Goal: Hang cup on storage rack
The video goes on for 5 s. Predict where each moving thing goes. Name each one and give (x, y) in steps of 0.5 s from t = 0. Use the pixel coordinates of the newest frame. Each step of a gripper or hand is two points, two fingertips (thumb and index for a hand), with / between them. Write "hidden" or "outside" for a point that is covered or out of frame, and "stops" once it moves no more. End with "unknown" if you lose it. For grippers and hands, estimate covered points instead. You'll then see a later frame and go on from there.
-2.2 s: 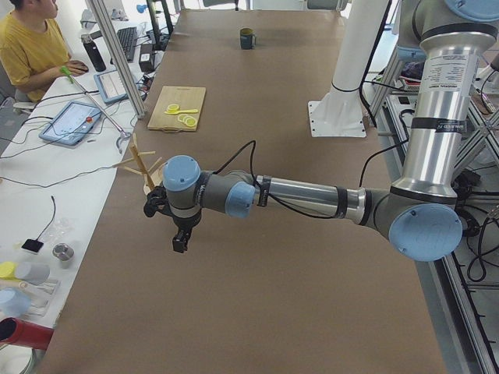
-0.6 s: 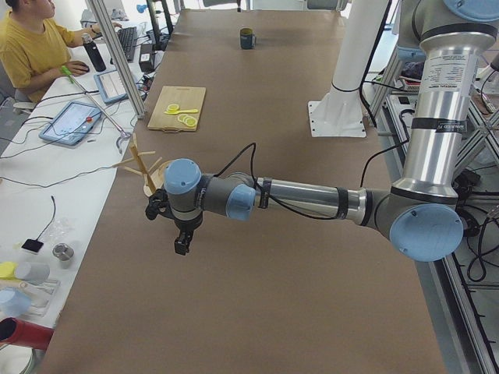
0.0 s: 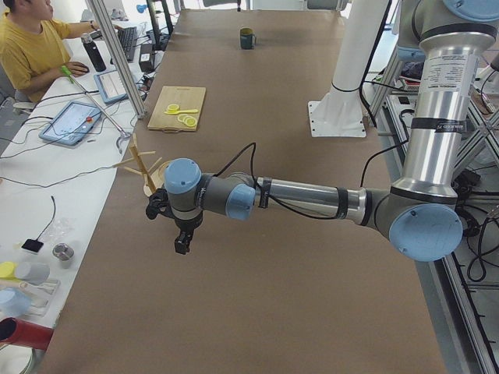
dark teal mug with yellow interior: (247, 39) (247, 39) (247, 39) (247, 39) (246, 39) (246, 38) (243, 49) (237, 72) (238, 89) (247, 98) (257, 108)
human hand on the right: (111, 29)/(122, 27) (104, 31)/(112, 31) (99, 33)/(106, 33) (101, 33)/(109, 33) (105, 33)/(114, 32) (109, 33)/(120, 32) (111, 32)/(121, 31) (110, 32)/(120, 30) (105, 34)/(114, 32) (96, 41)/(103, 40) (86, 48)/(93, 47)
robot's left gripper: (186, 250)/(197, 225) (187, 250)/(198, 225) (188, 251)/(198, 226) (188, 251)/(198, 226) (188, 250)/(198, 225) (187, 248)/(198, 223) (187, 246)/(197, 221) (186, 243)/(196, 218) (187, 234)/(198, 212) (189, 231)/(199, 209) (192, 227)/(200, 204)
robot's right gripper: (238, 11)/(238, 6) (242, 14)/(241, 9) (243, 24)/(244, 19) (246, 31)/(246, 25) (247, 34)/(247, 30) (246, 33)/(246, 32) (238, 37)/(238, 37) (233, 63)/(234, 63) (242, 89)/(242, 89) (255, 102)/(255, 102) (260, 104)/(260, 103)

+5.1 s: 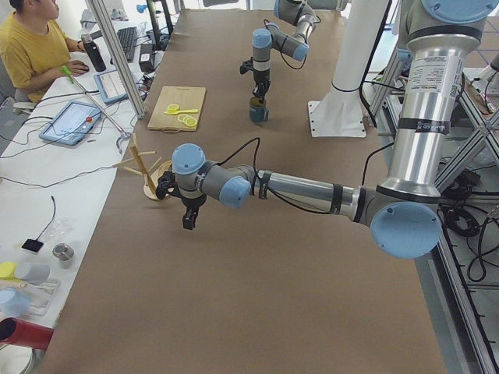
human hand on the right: (85, 49)/(91, 48) (85, 49)/(91, 48) (85, 49)/(91, 48) (85, 49)/(91, 48) (85, 49)/(91, 48) (85, 49)/(91, 48) (85, 49)/(91, 48) (85, 49)/(91, 48) (87, 48)/(94, 47) (92, 45)/(99, 45) (96, 43)/(104, 42)
robot's left gripper: (192, 226)/(200, 204) (195, 220)/(202, 198) (206, 188)/(212, 167) (222, 146)/(231, 128) (235, 116)/(244, 103) (242, 106)/(251, 95) (253, 110)/(263, 102) (264, 113)/(274, 106) (267, 115)/(277, 108) (264, 115)/(273, 109) (260, 117)/(269, 110)
robot's right gripper: (260, 104)/(261, 103) (261, 105)/(262, 104) (257, 98)/(264, 92) (247, 78)/(255, 71) (238, 65)/(244, 57) (235, 60)/(240, 53) (232, 57)/(237, 49) stops

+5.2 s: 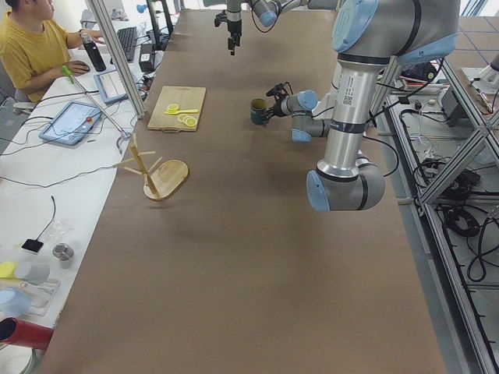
dark teal mug with yellow interior: (259, 111) (258, 111) (254, 109) (242, 105) (218, 109) (194, 112) (172, 115) (157, 115) (147, 115) (141, 116) (136, 117)
human hand on the right: (98, 41)/(106, 41) (111, 39)/(120, 36) (121, 36)/(130, 32) (119, 36)/(129, 31) (112, 38)/(121, 35) (105, 40)/(113, 38) (99, 41)/(106, 41) (100, 42)/(107, 41) (101, 40)/(109, 38) (104, 36)/(112, 33) (107, 32)/(116, 28)
robot's left gripper: (260, 117)/(269, 111) (260, 116)/(267, 110) (261, 112)/(264, 110) (246, 109)/(248, 106) (224, 109)/(225, 105) (200, 117)/(201, 112) (181, 122)/(180, 118) (171, 117)/(168, 113) (155, 114)/(151, 110) (145, 116)/(140, 113) (142, 117)/(138, 115)

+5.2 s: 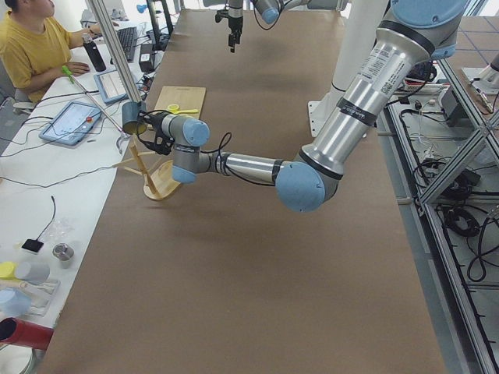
dark teal mug with yellow interior: (134, 118) (136, 124) (138, 130) (140, 131) (139, 135) (138, 138) stops
robot's left gripper: (144, 119)/(139, 116) (146, 127)/(142, 125) (149, 132)/(145, 131) (151, 134)/(146, 133) (152, 137)/(147, 136) (152, 139)/(147, 138) (152, 139)/(147, 138) (164, 136)/(144, 132) (177, 129)/(158, 120) (189, 158)/(182, 137) (185, 179)/(188, 155)

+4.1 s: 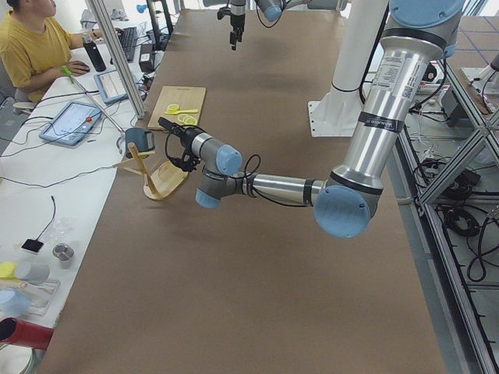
human hand on the left: (80, 64)/(89, 68) (80, 64)/(89, 68) (80, 64)/(89, 68) (80, 64)/(89, 68) (80, 65)/(89, 69) (80, 65)/(89, 69) (80, 65)/(89, 69) (80, 65)/(89, 69) (80, 65)/(89, 69) (80, 65)/(89, 69) (62, 60)/(68, 62)
human hand on the right: (114, 35)/(123, 32) (113, 35)/(123, 32) (113, 35)/(122, 32) (112, 36)/(121, 33) (109, 42)/(117, 40) (103, 52)/(111, 53) (102, 55)/(109, 56) (102, 54)/(109, 55) (101, 52)/(108, 52) (99, 50)/(106, 49) (88, 47)/(93, 44)
robot's left gripper: (178, 131)/(161, 120) (189, 163)/(184, 141) (183, 180)/(187, 156) (165, 203)/(175, 181) (160, 224)/(172, 203) (174, 228)/(183, 204) (198, 230)/(205, 206) (216, 248)/(223, 223) (222, 252)/(228, 228) stops
robot's right gripper: (233, 51)/(239, 43) (233, 50)/(238, 42) (232, 49)/(237, 42) (230, 46)/(234, 37) (226, 31)/(229, 22) (226, 16)/(228, 8) (229, 11)/(230, 3) (234, 10)/(234, 2) (236, 9)/(235, 1) stops

